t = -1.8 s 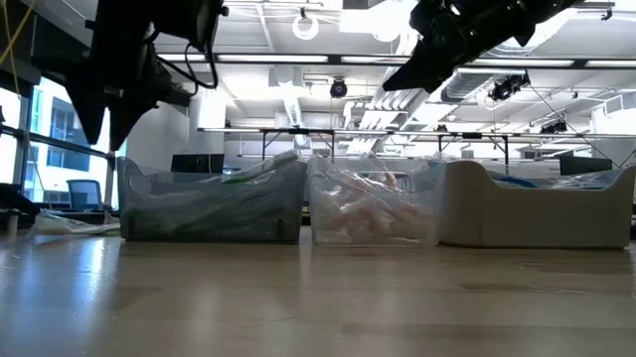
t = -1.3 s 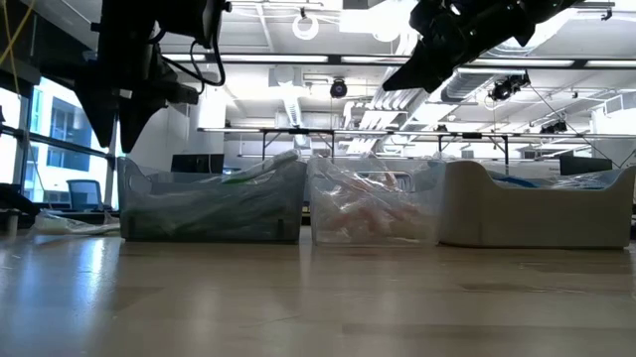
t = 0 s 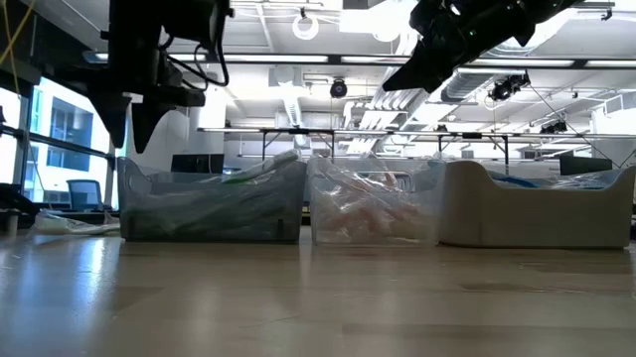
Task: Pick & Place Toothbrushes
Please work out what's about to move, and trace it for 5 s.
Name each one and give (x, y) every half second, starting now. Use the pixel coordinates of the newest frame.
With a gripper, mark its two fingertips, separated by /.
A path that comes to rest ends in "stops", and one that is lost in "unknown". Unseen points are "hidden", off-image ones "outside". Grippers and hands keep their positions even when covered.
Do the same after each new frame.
wrapped green toothbrush: (87, 225) (87, 225) (87, 225) (87, 225) (87, 225) (91, 225) (88, 221) (119, 200) (168, 173) (213, 152) (236, 134)
robot's left gripper: (120, 146)/(138, 150) (142, 159)/(157, 162) (95, 209)/(105, 210) (139, 216)/(149, 216) (136, 217)/(155, 216) (123, 230)/(142, 230) (133, 228)/(138, 228) (182, 204)/(184, 204) (217, 159)/(218, 158) (264, 132)/(264, 131) (280, 109)/(281, 109)

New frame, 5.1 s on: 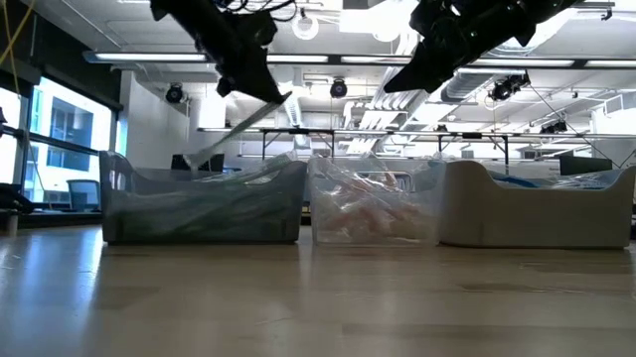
wrapped green toothbrush: (238, 130) (237, 100) (221, 151) (225, 167) (229, 178) (229, 178) (229, 178) (229, 178) (232, 178) (241, 178) (251, 178)
translucent gray bin: (203, 201) (203, 201) (203, 201) (203, 201) (203, 201) (203, 201) (203, 201) (203, 201) (204, 201) (214, 201) (224, 201)
clear plastic bin: (376, 202) (376, 202) (376, 202) (376, 202) (376, 202) (376, 202) (376, 202) (376, 202) (378, 202) (387, 202) (396, 202)
beige plastic bin: (537, 207) (537, 207) (537, 207) (537, 207) (537, 207) (537, 207) (537, 207) (537, 207) (539, 207) (547, 207) (556, 207)
robot's left gripper: (281, 103)/(282, 102) (282, 78)/(283, 76) (276, 133)/(278, 131) (265, 150)/(273, 145) (245, 126)/(254, 120) (138, 143)/(139, 143) (97, 173)/(97, 173) (123, 176)/(123, 176) (125, 173)/(125, 173) (126, 180)/(126, 180) (148, 181)/(148, 181)

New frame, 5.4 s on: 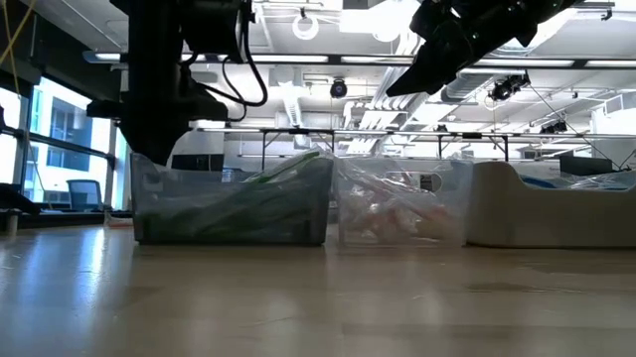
robot's left gripper: (153, 181)/(153, 181) (158, 175)/(158, 175) (159, 151)/(159, 151) (175, 160)/(175, 160) (175, 165)/(175, 165) (164, 181)/(164, 181) (164, 182)/(170, 183) (153, 208)/(159, 210) (147, 224)/(153, 226) (147, 227)/(148, 227) (170, 219)/(170, 219)

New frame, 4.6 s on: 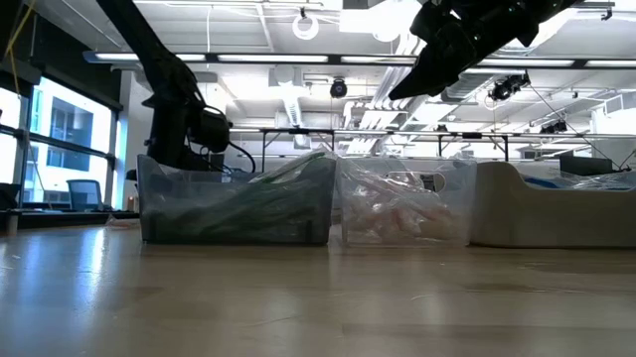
wrapped pink toothbrush: (154, 221) hidden (219, 178) (246, 155) (280, 138) (307, 116) (333, 90) (348, 75) (349, 75) (350, 76) (360, 80)
robot's left gripper: (148, 226)/(149, 227) (175, 217)/(175, 217) (200, 186)/(200, 187) (238, 154)/(239, 154) (262, 148)/(263, 148) (328, 106)/(328, 106) (342, 90)/(342, 89) (344, 88)/(344, 87) (343, 89)/(343, 88) (343, 90)/(343, 88) (341, 98)/(342, 90)
robot's right gripper: (390, 96)/(390, 96) (390, 97)/(390, 97) (390, 97)/(390, 97) (390, 97)/(390, 97) (390, 97)/(390, 97) (388, 94)/(388, 94) (373, 71)/(373, 71) (353, 69)/(355, 76) (350, 56)/(351, 60) (350, 59)/(351, 59) (353, 66)/(353, 67)

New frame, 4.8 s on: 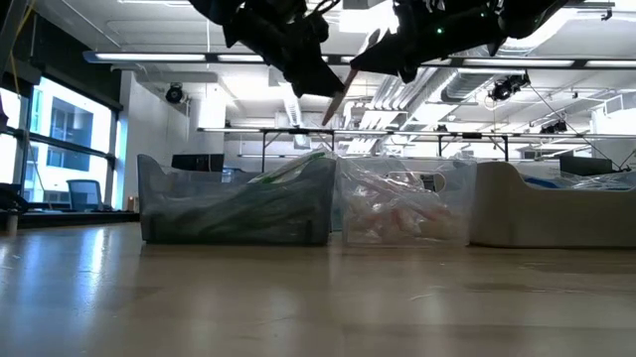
wrapped pink toothbrush: (351, 77) (374, 84) (399, 95) (420, 127) (423, 167) (418, 184) (415, 190) stops
robot's left gripper: (341, 97)/(342, 91) (338, 101)/(339, 93) (333, 106)/(332, 97) (329, 85)/(328, 76) (327, 88)/(326, 79) (324, 91)/(323, 81) (326, 89)/(325, 79) (340, 77)/(342, 73) (333, 64)/(333, 64) (267, 55)/(267, 55) (224, 63)/(224, 63)
robot's right gripper: (351, 62)/(352, 63) (366, 75)/(366, 76) (395, 82)/(395, 83) (409, 102)/(409, 104) (405, 147)/(405, 151) (403, 133)/(402, 145) (384, 97)/(384, 98) (364, 61)/(364, 61) (387, 43)/(387, 43) (417, 46)/(417, 46) (455, 42)/(455, 42)

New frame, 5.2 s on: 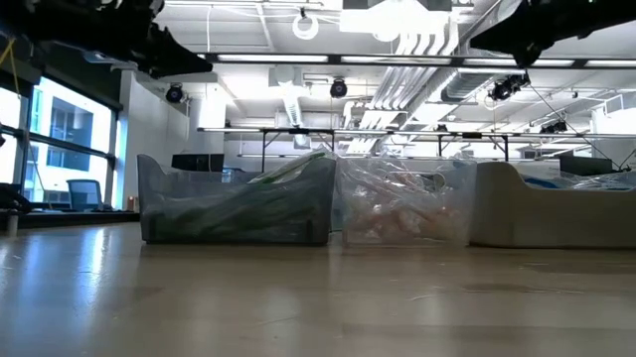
robot's left gripper: (214, 67)/(214, 67) (197, 78)/(197, 78) (191, 82)/(191, 82) (191, 80)/(191, 80) (192, 79)/(192, 79) (192, 79)/(192, 79) (192, 77)/(192, 77) (187, 97)/(187, 97) (169, 91)/(169, 91) (172, 113)/(172, 113) (171, 116)/(171, 116)
robot's right gripper: (468, 44)/(468, 44) (487, 44)/(487, 44) (507, 39)/(507, 39) (524, 33)/(524, 33) (497, 68)/(497, 68) (491, 99)/(491, 100) (492, 102)/(492, 102) (487, 111)/(487, 111) stops

